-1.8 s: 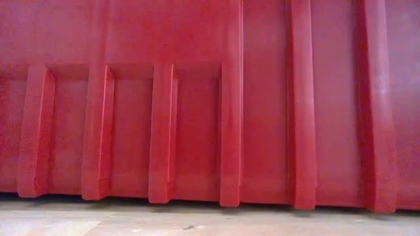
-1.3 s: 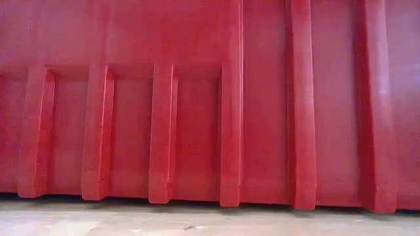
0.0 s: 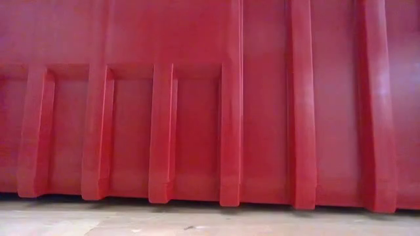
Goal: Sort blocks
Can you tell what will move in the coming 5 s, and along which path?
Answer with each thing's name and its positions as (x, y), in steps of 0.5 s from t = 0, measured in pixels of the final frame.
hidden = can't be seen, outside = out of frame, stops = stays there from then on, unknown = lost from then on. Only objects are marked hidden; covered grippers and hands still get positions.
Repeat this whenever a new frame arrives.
red plastic bin: (213, 101) (213, 101) (213, 101) (213, 101) (212, 99) (215, 105) (217, 110) stops

